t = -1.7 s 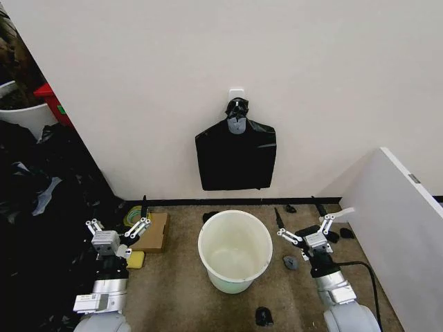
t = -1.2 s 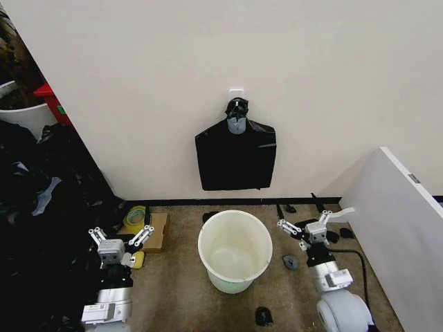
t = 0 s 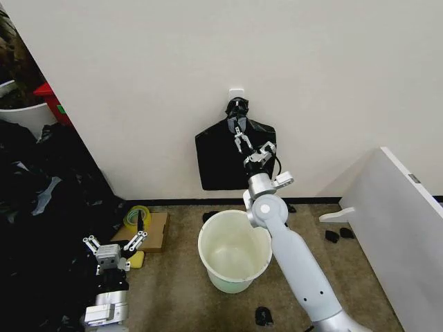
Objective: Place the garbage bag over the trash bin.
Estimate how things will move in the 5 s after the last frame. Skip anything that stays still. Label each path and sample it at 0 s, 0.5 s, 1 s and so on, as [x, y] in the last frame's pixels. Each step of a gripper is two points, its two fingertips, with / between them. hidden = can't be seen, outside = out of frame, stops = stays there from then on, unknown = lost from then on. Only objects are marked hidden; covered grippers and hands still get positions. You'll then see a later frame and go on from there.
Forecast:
black garbage bag: [236, 154] [236, 154] [236, 153] [236, 150] [234, 156] [231, 167] [233, 167] [234, 166] [232, 164] stops
robot's left gripper: [100, 216]/[138, 213] [101, 217]/[139, 214] [102, 217]/[139, 214] [98, 217]/[135, 213] [97, 217]/[135, 213] [91, 218]/[130, 213] [91, 218]/[130, 213] [93, 219]/[131, 214] [97, 219]/[134, 214] stops
robot's right gripper: [248, 136]/[238, 124] [240, 129]/[234, 121] [238, 123]/[238, 122] [236, 149]/[236, 149] [227, 209]/[227, 209] [217, 246]/[217, 246] [224, 237]/[224, 237] [258, 205]/[244, 211] [252, 187]/[227, 198] [228, 184]/[205, 197] [237, 184]/[227, 188]

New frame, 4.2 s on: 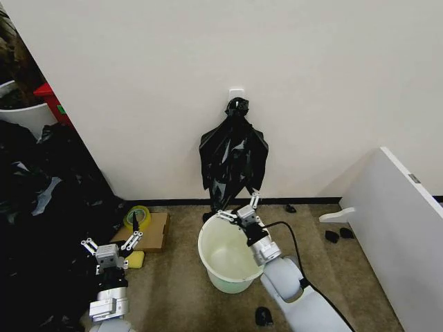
black garbage bag: [231, 163] [230, 162] [229, 162] [228, 162] [228, 162] [227, 162] [227, 161] [226, 161] [221, 168] [215, 176] [219, 194]
robot's left gripper: [96, 219]/[132, 215] [98, 221]/[134, 216] [98, 220]/[134, 215] [123, 187]/[156, 191] [174, 158]/[197, 176] [205, 163]/[216, 187] [202, 164]/[210, 183] [204, 172]/[208, 179] [185, 164]/[185, 164] [164, 170]/[165, 170] [167, 179]/[167, 179]
robot's right gripper: [238, 181]/[212, 195] [236, 179]/[217, 188] [234, 189]/[230, 191] [226, 178]/[226, 178] [221, 178]/[221, 178] [217, 177]/[217, 177] [217, 175]/[217, 175] [215, 175]/[215, 175] [229, 180]/[229, 180] [236, 198]/[236, 198] [245, 200]/[245, 200]

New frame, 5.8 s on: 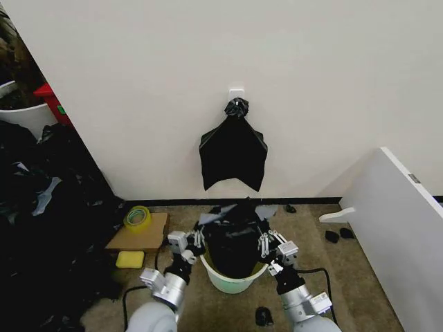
black garbage bag: [234, 235] [235, 243] [232, 257] [233, 260] [233, 262] [232, 261] [232, 260] [232, 261] [233, 262] [239, 264] [243, 262]
robot's left gripper: [199, 209]/[199, 209] [192, 235]/[192, 235] [183, 261]/[183, 261] [182, 272]/[182, 272] [189, 275]/[189, 275] [188, 279]/[191, 279] [157, 282]/[178, 283] [139, 271]/[172, 271] [164, 280]/[193, 282] [179, 269]/[202, 286] [196, 272]/[212, 297]
robot's right gripper: [253, 209]/[253, 209] [273, 250]/[273, 250] [271, 278]/[271, 278] [278, 297]/[278, 297] [276, 284]/[276, 284] [271, 276]/[268, 278] [287, 278]/[268, 286] [282, 248]/[252, 258] [279, 252]/[251, 263] [277, 255]/[249, 268] [275, 257]/[248, 271]

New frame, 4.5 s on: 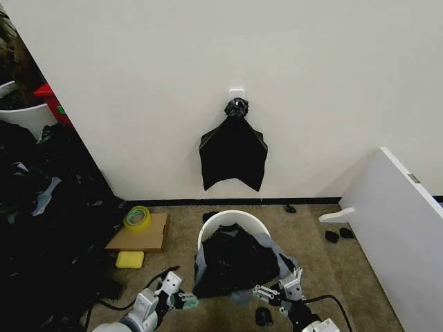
black garbage bag: [239, 264] [243, 262] [239, 262] [235, 261] [234, 261] [234, 261] [234, 261] [235, 258] [232, 253] [223, 252] [228, 254]
pale green trash bin: [235, 250] [235, 250] [235, 250] [235, 250] [235, 250] [235, 250] [235, 250] [235, 249] [236, 249] [236, 251] [243, 258]
robot's left gripper: [179, 269]/[202, 286] [196, 272]/[212, 297] [183, 250]/[198, 273] [179, 247]/[189, 273] [175, 252]/[178, 281] [152, 202]/[173, 216] [150, 209]/[176, 220] [139, 216]/[167, 219] [136, 217]/[165, 219] [132, 216]/[161, 217] [135, 214]/[163, 215]
robot's right gripper: [277, 255]/[249, 268] [275, 257]/[248, 271] [273, 258]/[246, 272] [269, 261]/[243, 274] [269, 262]/[242, 275] [275, 226]/[247, 238] [262, 209]/[243, 221] [256, 205]/[243, 215] [251, 213]/[247, 216] [261, 229]/[260, 229] [276, 257]/[275, 257]

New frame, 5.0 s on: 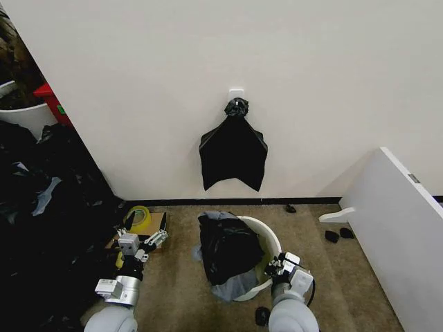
robot's left gripper: [135, 214]/[163, 215] [130, 216]/[159, 216] [127, 217]/[157, 217] [127, 215]/[157, 216] [126, 214]/[156, 215] [140, 204]/[168, 209] [167, 211]/[192, 220] [192, 229]/[216, 239] [198, 236]/[221, 247] [203, 247]/[223, 259] [205, 251]/[214, 255]
robot's right gripper: [276, 257]/[275, 257] [280, 251]/[270, 246] [266, 246]/[242, 246] [263, 253]/[243, 252] [255, 255]/[242, 254] [249, 251]/[249, 251] [257, 241]/[257, 241] [253, 249]/[253, 249] [254, 248]/[254, 248] [253, 247]/[253, 247] [252, 244]/[252, 244]

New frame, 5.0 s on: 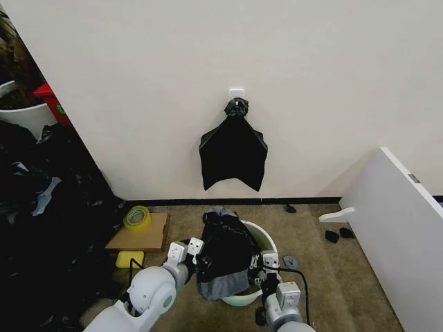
black garbage bag: [227, 252] [228, 250] [232, 238] [232, 230] [227, 234] [225, 237] [225, 244] [229, 246] [234, 246] [238, 247] [238, 250]
pale green trash bin: [240, 263] [231, 282] [230, 277] [223, 255] [217, 242] [217, 239] [216, 246] [218, 249] [219, 255] [218, 259] [215, 257]
robot's left gripper: [205, 251]/[214, 255] [204, 252]/[205, 252] [206, 242]/[207, 243] [196, 223]/[198, 223] [192, 209]/[193, 210] [190, 211]/[191, 211] [193, 216]/[194, 217] [195, 216]/[196, 217] [195, 217]/[197, 218] [204, 225]/[205, 226] [199, 217]/[200, 218]
robot's right gripper: [252, 244]/[252, 244] [259, 230]/[259, 230] [275, 226]/[274, 226] [280, 241]/[279, 241] [272, 266]/[272, 266] [275, 240]/[267, 242] [268, 228]/[246, 239] [258, 230]/[250, 235] [254, 231]/[254, 231] [266, 212]/[265, 212] [275, 220]/[275, 220]

